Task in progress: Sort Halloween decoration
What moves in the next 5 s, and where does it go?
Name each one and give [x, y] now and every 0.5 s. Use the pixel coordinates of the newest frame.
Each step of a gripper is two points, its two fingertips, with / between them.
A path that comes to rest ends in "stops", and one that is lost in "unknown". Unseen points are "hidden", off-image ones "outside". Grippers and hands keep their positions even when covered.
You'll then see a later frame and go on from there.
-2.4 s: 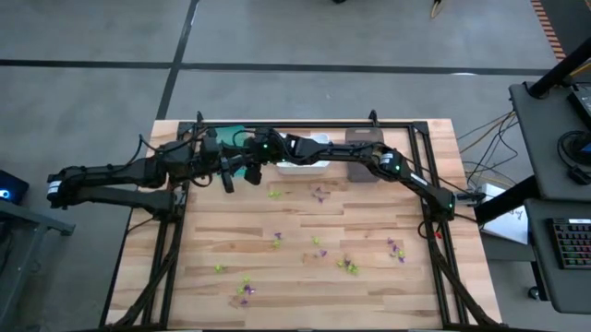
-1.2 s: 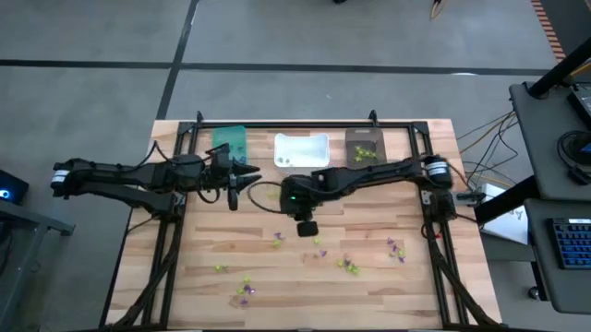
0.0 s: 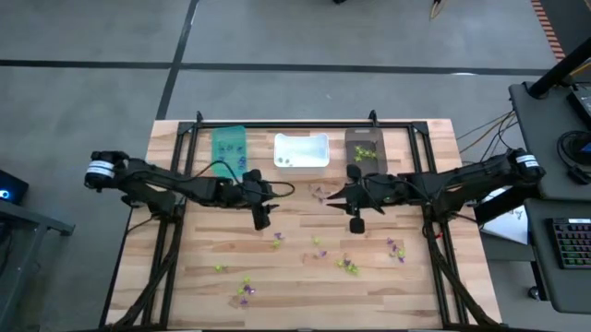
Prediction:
robot's left gripper: [276, 196]/[278, 204] [272, 193]/[274, 202] [270, 191]/[272, 199] [270, 195]/[270, 197] [272, 200]/[272, 200] [278, 201]/[278, 201] [278, 205]/[278, 205] [287, 207]/[287, 207] [295, 207]/[295, 207] stops
robot's right gripper: [327, 204]/[327, 200] [324, 205]/[324, 201] [324, 205]/[324, 201] [324, 204]/[324, 201] [324, 204]/[324, 201] [323, 205]/[323, 201] [308, 209]/[308, 206] [300, 207]/[300, 204] [298, 211]/[298, 202] [297, 212]/[297, 206] [297, 208]/[297, 208]

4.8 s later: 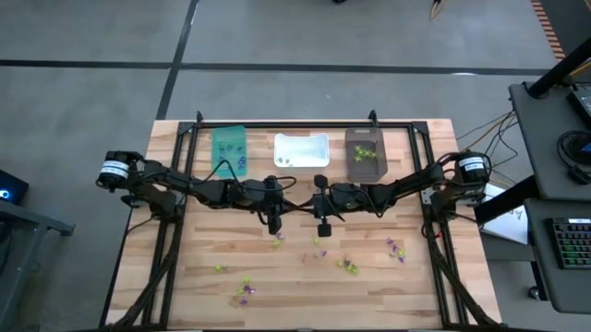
robot's left gripper: [297, 208]/[297, 208] [296, 205]/[297, 210] [296, 204]/[297, 211] [296, 204]/[297, 211] [294, 205]/[295, 212] [282, 199]/[284, 206] [280, 198]/[282, 208] [281, 199]/[283, 208] [279, 192]/[281, 200] [280, 195]/[281, 199] [283, 203]/[283, 203]
robot's right gripper: [297, 208]/[297, 208] [300, 204]/[300, 204] [337, 156]/[338, 156] [364, 143]/[364, 143] [355, 144]/[360, 141] [346, 153]/[350, 148] [344, 168]/[347, 164] [343, 174]/[346, 169] stops

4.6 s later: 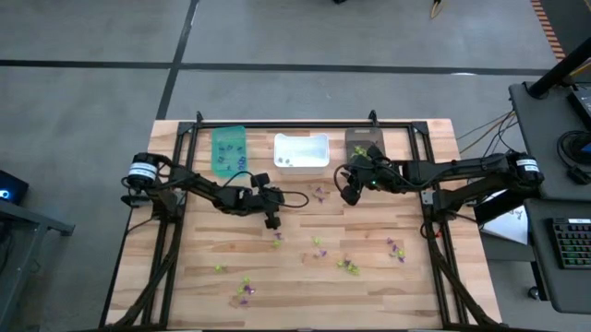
purple toy spider: [319, 196] [319, 196] [319, 196] [319, 196] [319, 196] hidden hidden hidden hidden hidden [295, 206]
robot's left gripper: [280, 196]/[280, 199] [284, 204]/[284, 205] [286, 215]/[286, 215] [292, 211]/[292, 211] [287, 198]/[287, 198] [287, 199]/[287, 199] [288, 199]/[288, 199] [288, 199]/[288, 199] [287, 201]/[287, 201] [284, 203]/[284, 203] [284, 204]/[283, 212]
robot's right gripper: [341, 173]/[344, 169] [337, 174]/[339, 170] [325, 188]/[325, 184] [329, 188]/[329, 185] [330, 198]/[330, 194] [325, 205]/[326, 196] [320, 206]/[320, 198] [319, 203]/[319, 203] [317, 201]/[317, 201] [300, 205]/[300, 205] [296, 207]/[296, 207]

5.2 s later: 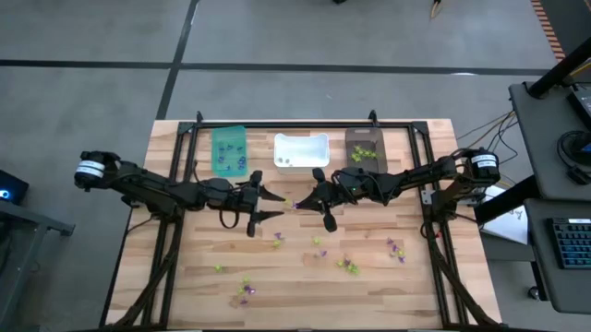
purple toy spider: [295, 206] [295, 207] [296, 206] [296, 205] [293, 197] [282, 174] hidden hidden hidden [234, 166] [234, 166]
robot's left gripper: [285, 201]/[284, 212] [294, 198]/[294, 209] [295, 203]/[295, 205] [295, 204]/[295, 204] [294, 203]/[294, 203] [265, 162]/[265, 162] [231, 154]/[231, 154] [232, 158]/[233, 158] [232, 154]/[236, 157] [268, 183]/[270, 188] [278, 201]/[279, 206]
robot's right gripper: [296, 207]/[296, 207] [297, 208]/[297, 207] [297, 208]/[297, 208] [297, 208]/[297, 207] [300, 206]/[300, 197] [309, 199]/[310, 189] [310, 199]/[311, 190] [310, 200]/[311, 190] [311, 200]/[312, 191] [313, 202]/[314, 192] [318, 204]/[319, 194]

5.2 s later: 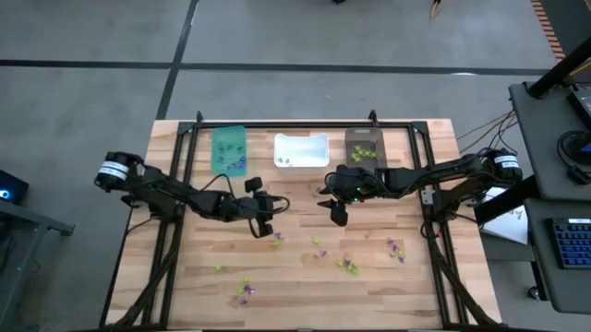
robot's left gripper: [281, 200]/[282, 207] [289, 203]/[291, 210] [287, 200]/[289, 207] [284, 198]/[286, 205] [284, 201]/[285, 205] [285, 203]/[285, 203] [291, 202]/[292, 206] [293, 202]/[294, 208] [294, 205]/[294, 205] stops
robot's right gripper: [318, 204]/[319, 194] [317, 202]/[319, 194] [317, 201]/[320, 193] [317, 200]/[320, 191] [317, 200]/[320, 191] [317, 200]/[320, 191] [317, 200]/[320, 191] [317, 200]/[320, 191] [317, 199]/[319, 190] [307, 204]/[308, 194] [301, 207]/[302, 198]

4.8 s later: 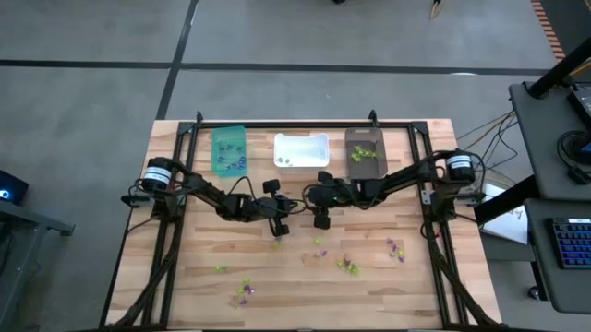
robot's left gripper: [297, 204]/[297, 204] [298, 206]/[298, 206] [298, 207]/[298, 207] [296, 206]/[296, 206] [296, 205]/[296, 205] [297, 203]/[297, 203] [296, 204]/[296, 204] [294, 202]/[294, 202] [286, 194]/[286, 194] [287, 193]/[287, 193] [290, 191]/[290, 191]

